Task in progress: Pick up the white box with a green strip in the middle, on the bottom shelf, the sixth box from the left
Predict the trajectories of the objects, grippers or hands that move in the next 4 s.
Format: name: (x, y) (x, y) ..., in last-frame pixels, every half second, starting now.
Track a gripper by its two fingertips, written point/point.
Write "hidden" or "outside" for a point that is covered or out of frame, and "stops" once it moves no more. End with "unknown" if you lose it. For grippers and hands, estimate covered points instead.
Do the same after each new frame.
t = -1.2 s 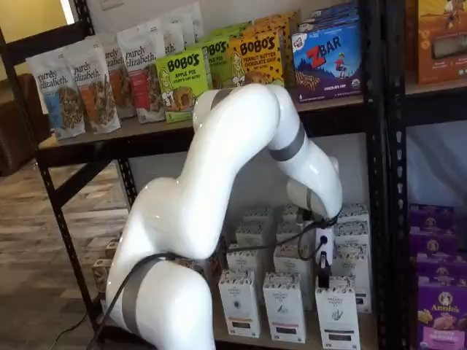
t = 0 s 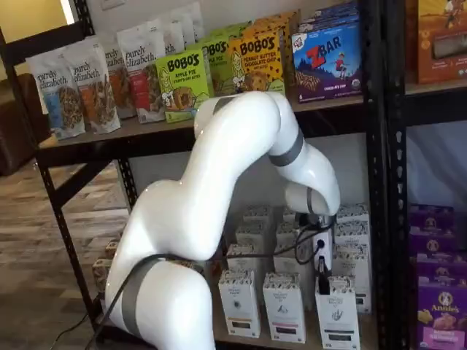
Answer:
gripper: (325, 290)/(326, 269) (326, 297)/(327, 275) (327, 300)/(328, 279) (328, 303)/(329, 281) (328, 304)/(329, 283) (329, 302)/(330, 284) (329, 301)/(330, 287) (329, 301)/(330, 287) (322, 301)/(323, 287)

